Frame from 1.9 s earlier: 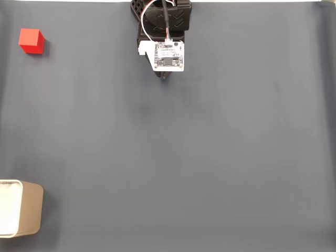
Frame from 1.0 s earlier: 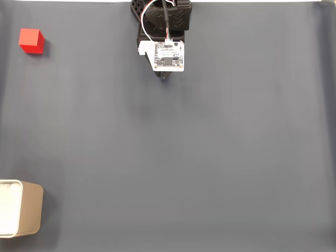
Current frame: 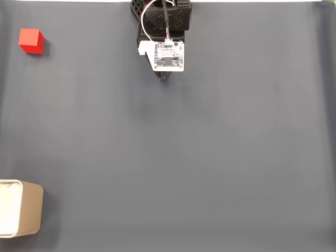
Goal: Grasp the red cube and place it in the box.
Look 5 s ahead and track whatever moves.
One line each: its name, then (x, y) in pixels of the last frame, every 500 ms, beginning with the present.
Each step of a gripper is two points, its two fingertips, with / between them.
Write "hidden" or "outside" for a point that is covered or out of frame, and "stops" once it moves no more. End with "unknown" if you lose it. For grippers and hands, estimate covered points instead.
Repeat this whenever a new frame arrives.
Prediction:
black robot gripper: (160, 77)/(164, 79) (160, 83)/(165, 85) (160, 90)/(166, 91) (161, 96)/(167, 96) (147, 93)/(155, 94) (96, 77)/(103, 81) (53, 43)/(57, 47) (33, 13)/(34, 19) (31, 2)/(30, 12) (30, 1)/(28, 18) (28, 0)/(24, 23)

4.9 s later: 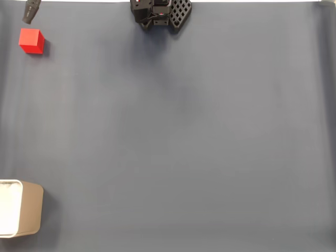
black robot gripper: (29, 0)/(26, 23) (24, 0)/(15, 26) (26, 0)/(14, 32) (31, 0)/(19, 39) (38, 3)/(27, 46) (39, 12)/(29, 52) (41, 20)/(32, 60) (42, 28)/(35, 66) (38, 33)/(32, 70) (35, 37)/(29, 75) (34, 38)/(27, 75)

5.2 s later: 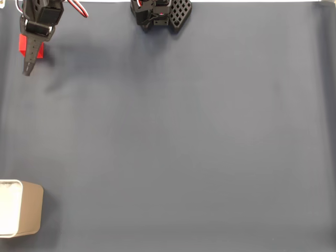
red cube: (31, 46) (31, 47) (31, 49) (33, 50) (34, 73) (45, 108) (39, 147) (25, 176) (7, 192) (0, 195) (0, 197)
black robot gripper: (34, 39)/(26, 75) (32, 40)/(24, 62) (31, 41)/(25, 57) (29, 43)/(27, 60) (25, 62)/(33, 85) (32, 100)/(51, 123) (27, 140)/(49, 162) (12, 170)/(34, 191) (0, 185)/(14, 208) (0, 188)/(2, 211) (0, 188)/(0, 211)

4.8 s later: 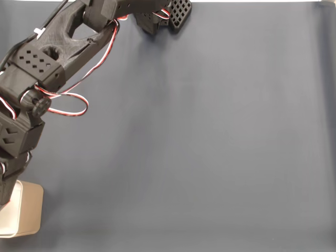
red cube: (0, 195) (0, 198) (0, 202) (2, 208) (4, 211) stops
black robot gripper: (0, 187)/(0, 210) (0, 190)/(0, 213) (0, 193)/(0, 215) (0, 194)/(16, 230) (0, 194)/(21, 239) (0, 194)/(16, 241) (0, 199)/(11, 233) (0, 204)/(6, 222) (36, 199)/(40, 208) (99, 165)/(105, 171) (146, 131)/(154, 133)

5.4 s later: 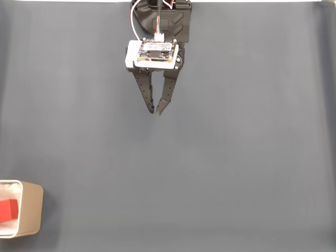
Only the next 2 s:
black robot gripper: (152, 113)/(159, 114) (154, 103)/(160, 104) (160, 94)/(165, 96) (160, 82)/(165, 84) (161, 77)/(165, 79)

